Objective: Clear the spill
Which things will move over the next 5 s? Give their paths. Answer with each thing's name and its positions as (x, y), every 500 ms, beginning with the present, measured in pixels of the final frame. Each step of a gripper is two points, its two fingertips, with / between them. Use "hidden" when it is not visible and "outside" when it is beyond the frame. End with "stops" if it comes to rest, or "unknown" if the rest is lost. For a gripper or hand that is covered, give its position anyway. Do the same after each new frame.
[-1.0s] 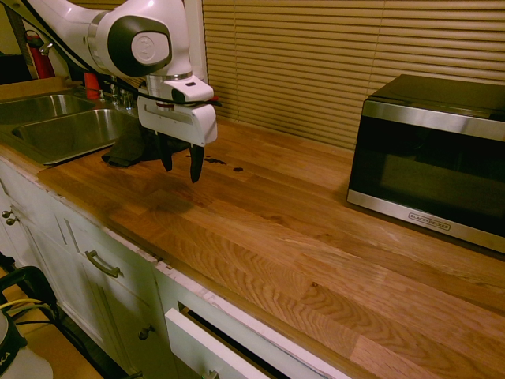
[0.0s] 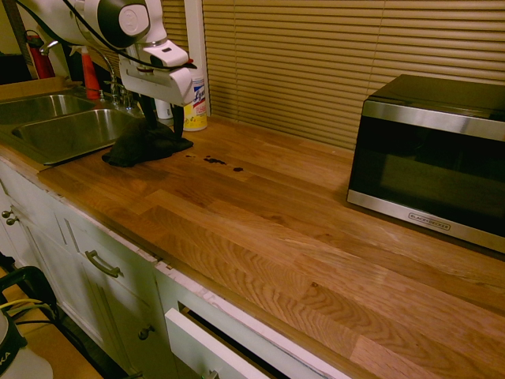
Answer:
dark cloth: (146, 144) (146, 144) (146, 144) (146, 144) (146, 144) (146, 144) (148, 144) (163, 146) (184, 149) (209, 155) (236, 163)
robot gripper: (152, 130)/(178, 138) (143, 114)/(169, 119) (126, 115)/(149, 120) (129, 125)/(153, 129) (132, 133)/(155, 137) (138, 135)/(152, 137) (148, 137)/(155, 139) (168, 139)/(175, 141) (191, 144)/(198, 146) (217, 151)/(224, 154) (244, 159)/(252, 163)

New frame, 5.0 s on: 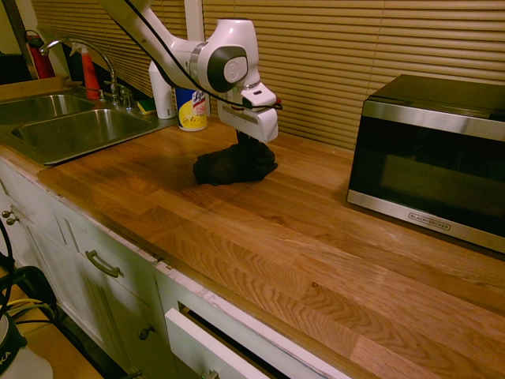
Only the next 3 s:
dark cloth: (236, 163) (215, 161) (195, 158) (174, 155) (153, 149) (144, 147) (142, 147)
robot gripper: (244, 159)/(252, 163) (216, 155)/(224, 158) (188, 151)/(196, 154) (161, 147)/(169, 150) (140, 143)/(148, 145) (131, 142)/(139, 143) (126, 140)/(140, 143)

